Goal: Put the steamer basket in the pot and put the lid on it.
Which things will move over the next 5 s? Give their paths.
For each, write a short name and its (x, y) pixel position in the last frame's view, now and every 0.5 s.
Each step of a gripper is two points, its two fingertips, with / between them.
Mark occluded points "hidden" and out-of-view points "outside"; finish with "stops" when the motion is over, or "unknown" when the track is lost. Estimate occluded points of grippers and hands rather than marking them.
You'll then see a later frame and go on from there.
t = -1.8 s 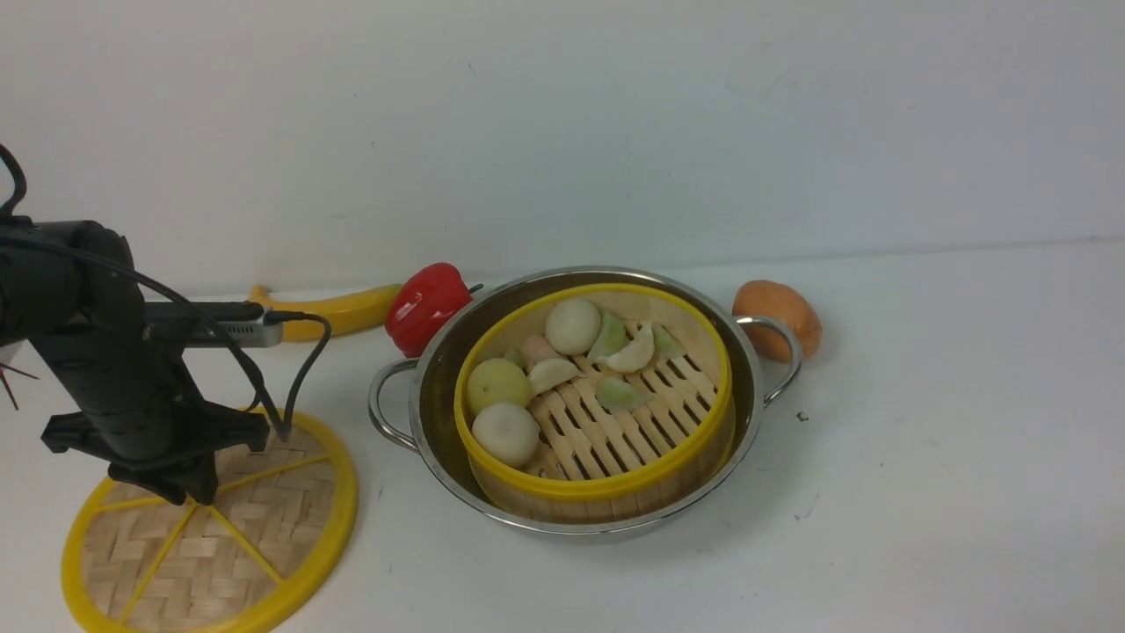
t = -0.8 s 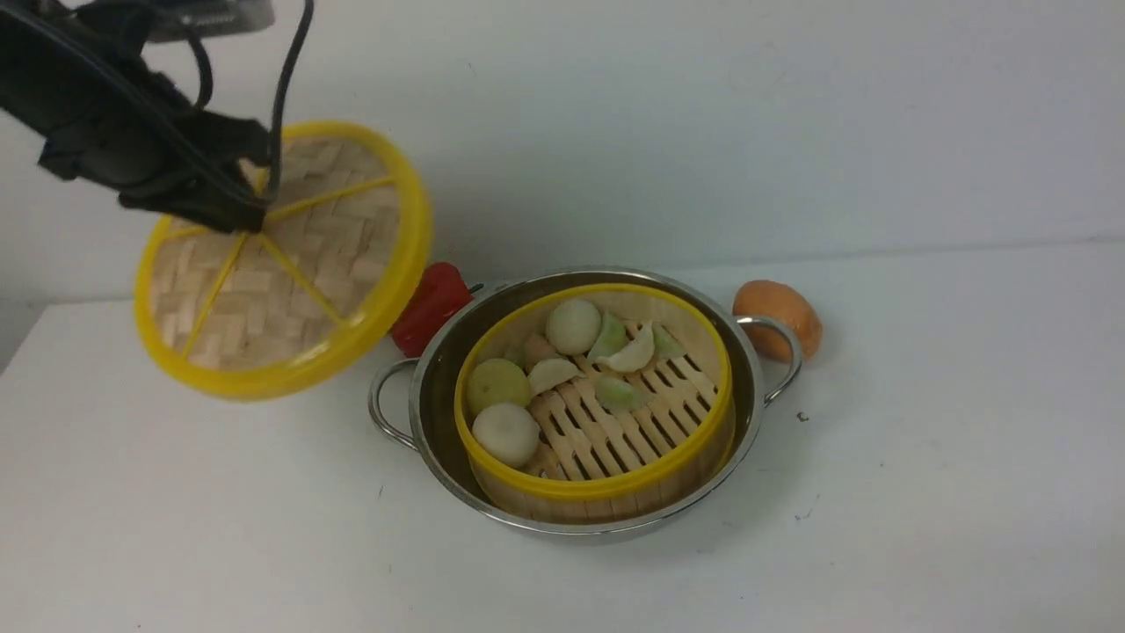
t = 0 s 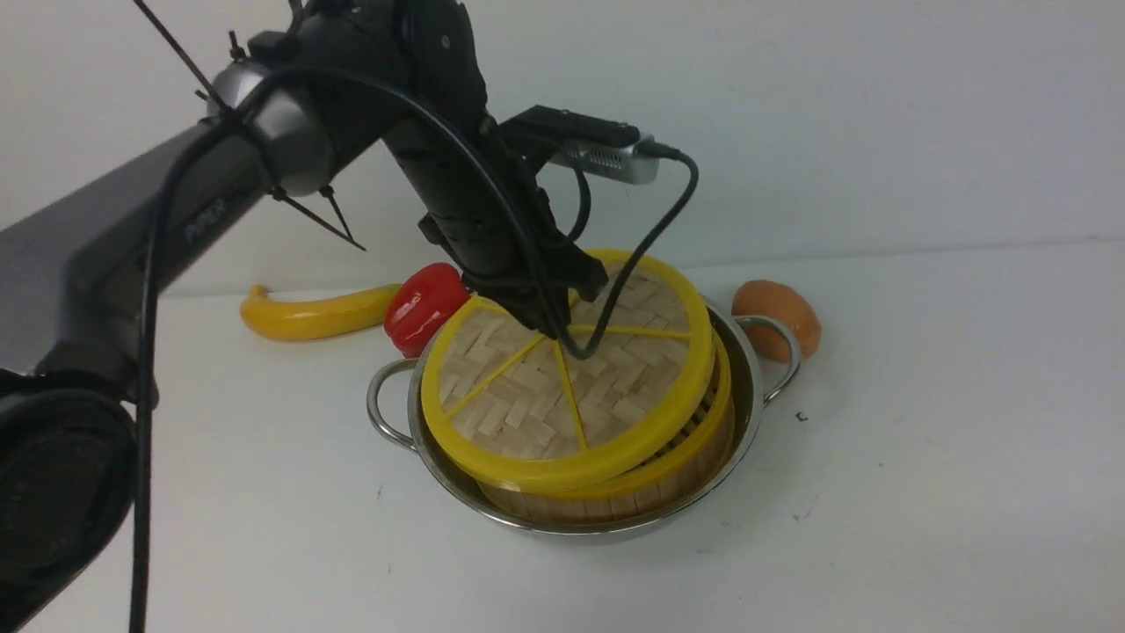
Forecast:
woven bamboo lid with yellow rim: (568, 371) (575, 370) (581, 374) (586, 378) stops
robot's left gripper: (563, 309)/(576, 313) (574, 302)/(586, 307) (607, 321)/(619, 326) (593, 320)/(605, 325) (595, 318)/(608, 323) (597, 322)/(609, 328) (574, 306)/(625, 334) (538, 59)/(611, 80) outside outside outside/(294, 2)

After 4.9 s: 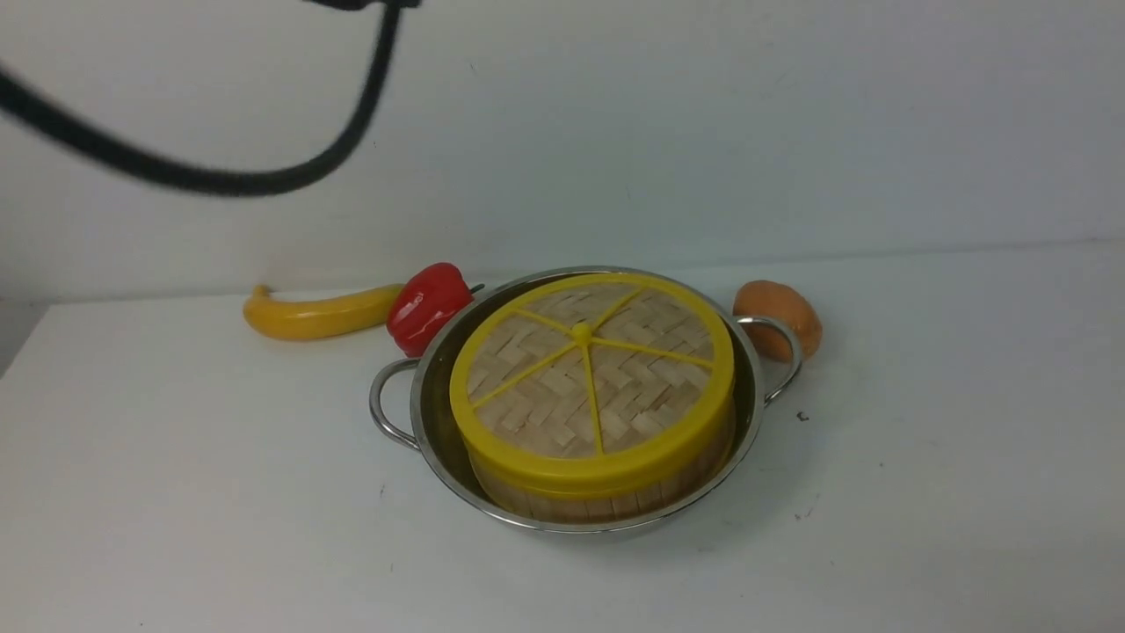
robot's left gripper: outside (38, 303)/(143, 305) outside/(39, 596) outside outside stops

